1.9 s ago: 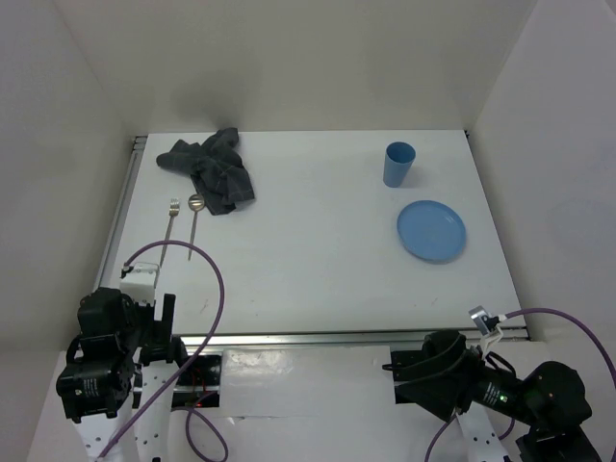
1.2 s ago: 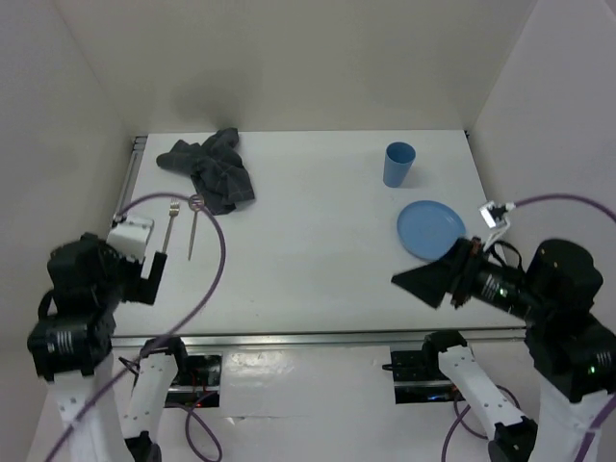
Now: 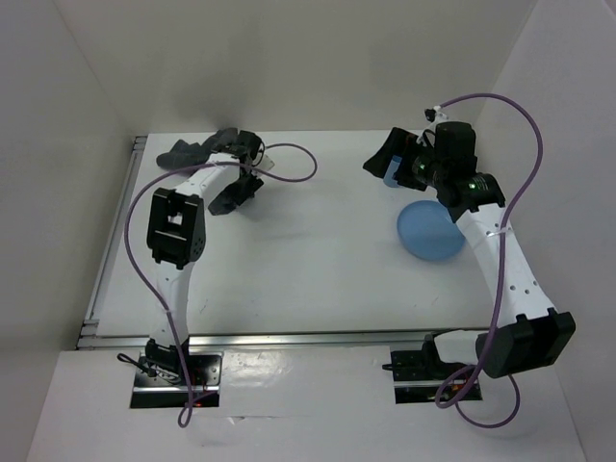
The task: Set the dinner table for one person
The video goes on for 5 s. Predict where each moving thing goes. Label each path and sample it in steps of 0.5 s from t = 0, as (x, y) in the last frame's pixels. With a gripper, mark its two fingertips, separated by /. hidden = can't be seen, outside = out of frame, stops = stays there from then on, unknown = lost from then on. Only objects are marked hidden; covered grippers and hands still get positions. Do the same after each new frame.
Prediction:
dark checked cloth placemat: (212, 171) (235, 172) (284, 189) (294, 262) (291, 263) (292, 260) (298, 259) stops
robot's left gripper: (221, 190)/(235, 204) (236, 195)/(236, 195) (256, 149)/(256, 149) (248, 217)/(263, 226) (217, 222)/(235, 229) (217, 239)/(224, 242) (218, 240)/(218, 240) (232, 246)/(232, 246) stops
robot's right gripper: (366, 164)/(393, 173) (365, 168)/(393, 177) (363, 181)/(393, 187) (343, 203)/(372, 205) (287, 271)/(312, 257) (294, 265)/(317, 257) (324, 251)/(324, 251) (327, 235)/(348, 230) (333, 258)/(345, 262) (321, 256)/(339, 266) (328, 248)/(336, 253)

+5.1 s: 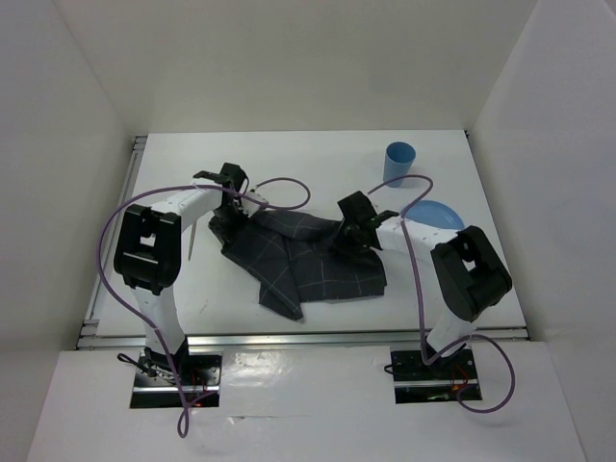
dark checked cloth placemat: (302, 260) (308, 212) (303, 107) (296, 211) (296, 233) (295, 236) (295, 236) (295, 240) (297, 243) stops
robot's left gripper: (227, 246)/(227, 246) (219, 187)/(219, 187) (195, 105)/(195, 105) (206, 226)/(206, 226) (210, 266)/(214, 274) (220, 245)/(227, 257) (222, 262)/(229, 273) (223, 268)/(230, 279) (224, 273)/(232, 284) (214, 252)/(228, 267) (198, 236)/(215, 246)
robot's right gripper: (331, 249)/(335, 252) (355, 182)/(355, 182) (379, 98)/(379, 98) (357, 251)/(357, 251) (365, 269)/(379, 278) (365, 256)/(365, 256) (368, 270)/(368, 270) (374, 273)/(374, 273) (381, 278)/(381, 278) (393, 236)/(409, 259) (415, 240)/(420, 268)

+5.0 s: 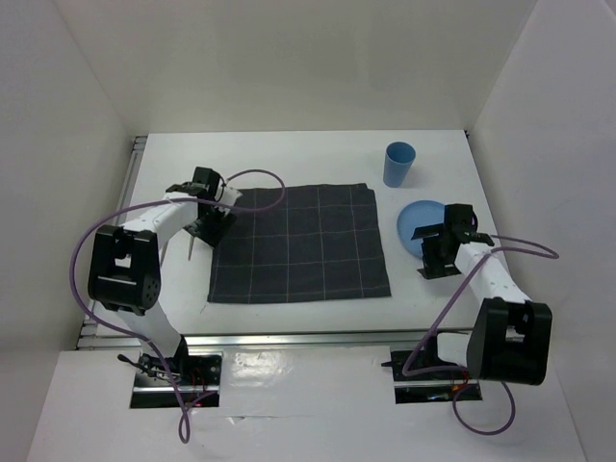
blue plate: (431, 230) (431, 230) (439, 224) (409, 178) (295, 225) (291, 246) (295, 250) stops
metal spoon: (193, 222) (193, 222) (193, 222) (193, 222) (193, 222) (193, 222) (193, 222) (193, 222) (193, 223) (195, 213) (201, 189)
robot's left gripper: (197, 236)/(214, 246) (194, 234)/(212, 245) (192, 235)/(209, 245) (172, 233)/(192, 241) (165, 235)/(185, 242) (167, 238)/(186, 245) (166, 237)/(186, 244) (175, 214)/(194, 220) (191, 220)/(199, 223) (198, 224)/(198, 224) (197, 168)/(197, 168)
robot's right gripper: (415, 240)/(420, 269) (426, 237)/(423, 263) (431, 252)/(431, 252) (433, 181)/(433, 181) (315, 229)/(315, 229) (324, 248)/(324, 248) (323, 251)/(328, 251) (317, 235)/(340, 237) (321, 230)/(344, 231) (320, 227)/(344, 228) (249, 226)/(270, 219)

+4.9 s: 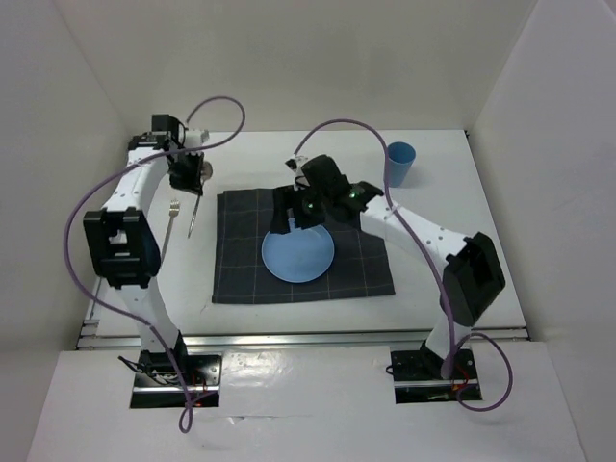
metal spoon: (199, 193) (205, 177) (213, 175) (255, 172) (331, 204) (361, 233) (357, 239) (358, 242) stops
robot's left gripper: (202, 193)/(202, 193) (206, 172)/(206, 172) (206, 175)/(206, 175) (178, 177)/(204, 177) (162, 201)/(188, 202) (162, 202)/(189, 203) (162, 202)/(188, 203) (162, 202)/(188, 203) (162, 202)/(188, 203) (158, 215)/(183, 222) (160, 225)/(181, 232)
robot's right gripper: (272, 229)/(295, 223) (209, 202)/(226, 197) (204, 205)/(204, 205) (258, 198)/(259, 198) (356, 233)/(356, 233) (357, 253)/(357, 254) (353, 257)/(354, 258) (352, 260)/(356, 264) (353, 263)/(361, 267) (356, 238)/(367, 241) (354, 224)/(367, 227)

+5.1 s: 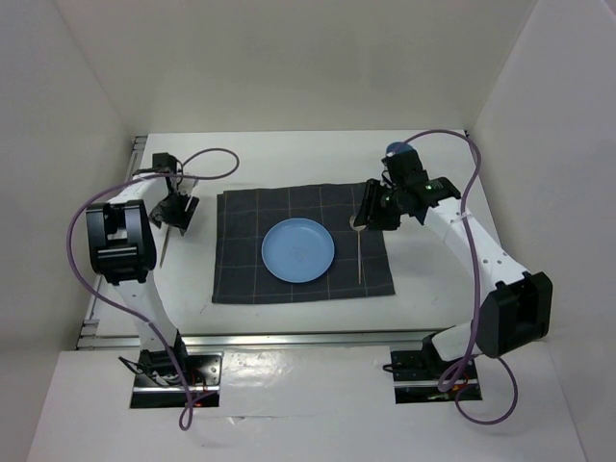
metal fork: (168, 229) (177, 232) (188, 218) (219, 223) (239, 246) stops
blue cup: (398, 164) (398, 164) (398, 164) (398, 164) (398, 164) (398, 164) (398, 164) (398, 164) (399, 164) (397, 166) (358, 186)
robot's left gripper: (161, 227)/(182, 233) (178, 233)/(178, 233) (180, 216)/(180, 216) (237, 225)/(237, 225) (240, 245)/(240, 245) (240, 249)/(240, 249) (229, 249)/(247, 249) (216, 199)/(235, 201) (200, 220)/(217, 223) (197, 221)/(214, 224) (198, 224)/(214, 227)
robot's right gripper: (355, 224)/(368, 227) (360, 225)/(374, 228) (362, 225)/(377, 229) (364, 224)/(379, 228) (367, 224)/(382, 228) (366, 225)/(383, 229) (365, 223)/(385, 228) (407, 159)/(432, 172) (404, 163)/(419, 171) (409, 169)/(411, 169) (356, 182)/(358, 182)

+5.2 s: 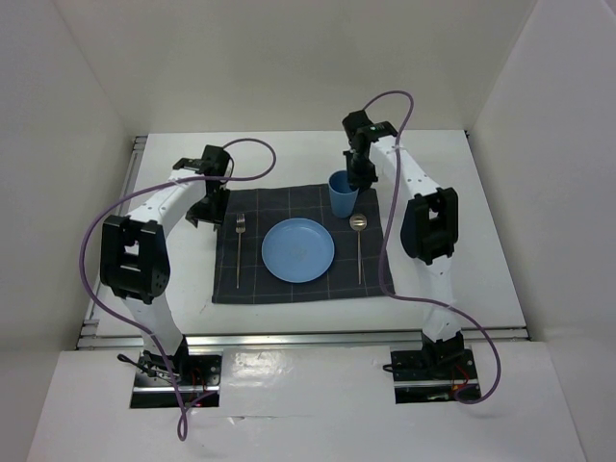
robot's left gripper: (198, 226)/(214, 229) (198, 226)/(214, 229) (195, 229)/(210, 232) (124, 232)/(141, 227) (118, 245)/(137, 240) (120, 243)/(139, 239) (186, 213)/(199, 215) (208, 209)/(219, 212) (205, 206)/(216, 208) (205, 204)/(216, 207) (157, 190)/(170, 189)
robot's right gripper: (356, 193)/(357, 193) (341, 192)/(369, 191) (400, 171)/(431, 182) (442, 235)/(469, 259) (423, 236)/(448, 258) (389, 267)/(404, 283) (380, 276)/(397, 291) (387, 286)/(389, 288) (385, 288)/(385, 289) (383, 284)/(401, 300) (391, 212)/(419, 231)

